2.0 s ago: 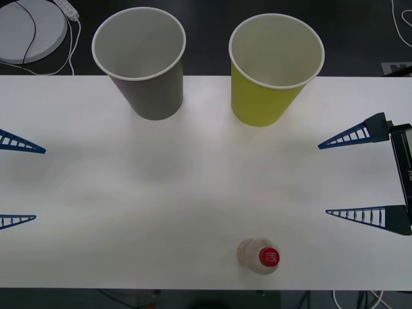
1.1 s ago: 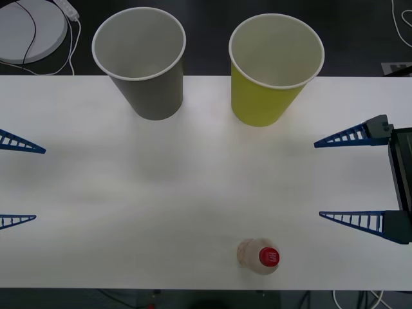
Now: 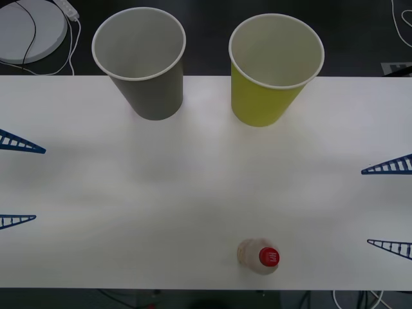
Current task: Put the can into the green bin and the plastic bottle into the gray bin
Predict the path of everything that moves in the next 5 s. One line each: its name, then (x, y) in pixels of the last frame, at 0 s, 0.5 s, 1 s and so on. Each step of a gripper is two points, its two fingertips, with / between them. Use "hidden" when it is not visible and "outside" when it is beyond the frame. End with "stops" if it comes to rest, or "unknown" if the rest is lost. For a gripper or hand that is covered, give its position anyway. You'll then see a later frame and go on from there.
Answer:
robot's right gripper: (371, 240)/(365, 176) (374, 255)/(369, 194) (370, 267)/(366, 208) (354, 276)/(352, 219) (334, 280)/(331, 224) (311, 280)/(307, 226) (296, 285)/(292, 231) (279, 283)/(276, 230) (266, 284)/(262, 231) (254, 286)/(250, 233) (245, 288)/(241, 235)

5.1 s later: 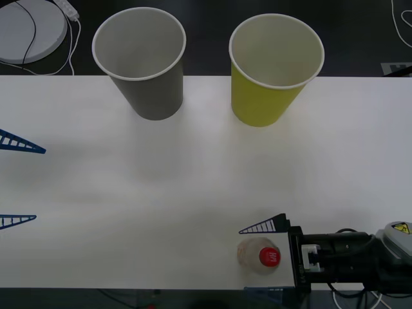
clear plastic bottle with red cap: (257, 256) (257, 259) (256, 261) (264, 253) (278, 238) (293, 222) (308, 208) (309, 195) (298, 176) (294, 164) (297, 151)
robot's right gripper: (244, 290)/(240, 236) (241, 276)/(239, 253) (241, 271)/(240, 258) (248, 262)/(247, 250) (262, 244)/(262, 232) (281, 224)/(281, 212) (292, 209)/(293, 197) (290, 196)/(292, 183) (275, 178)/(279, 165) (267, 167)/(272, 154) (271, 153)/(276, 141)

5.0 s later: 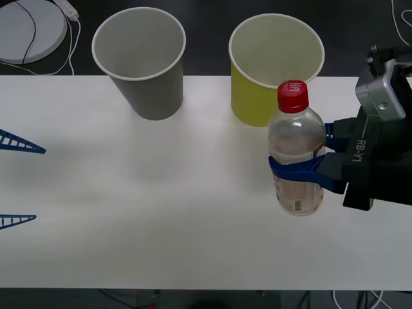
clear plastic bottle with red cap: (297, 151) (290, 137) (269, 116) (238, 89) (211, 62) (194, 39) (179, 21) (166, 8) (153, 2) (140, 1) (128, 0)
robot's right gripper: (271, 153)/(276, 141) (267, 143)/(271, 130) (245, 127)/(249, 114) (216, 101)/(220, 88) (188, 72)/(193, 60) (173, 40)/(179, 30) (163, 19)/(170, 11) (150, 6)/outside outside outside outside

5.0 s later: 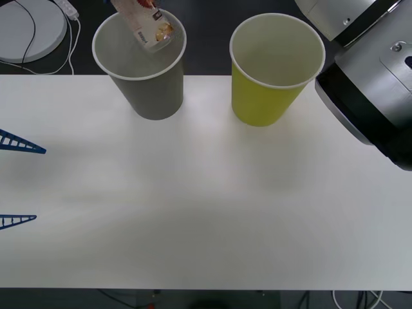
clear plastic bottle with red cap: (128, 0) (122, 0) (119, 0) (137, 37) (154, 74) (156, 76) stops
robot's right gripper: outside outside outside (96, 5)/outside (90, 9)/outside (91, 10)/outside (109, 12)/outside (138, 20)/outside (169, 40)/outside (195, 59)/(216, 13) (217, 85)/(234, 38)

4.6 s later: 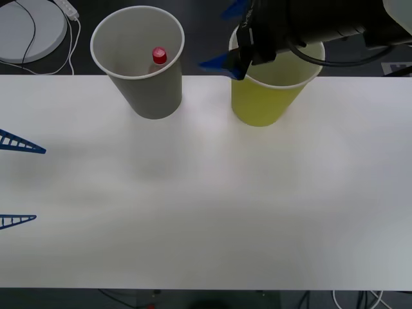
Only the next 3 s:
robot's right gripper: (201, 64)/(221, 18) (220, 90)/(236, 43) (242, 126)/(250, 74) (263, 161)/(263, 105) (290, 196)/(280, 137) (312, 220)/(300, 161) (330, 227)/(320, 168)

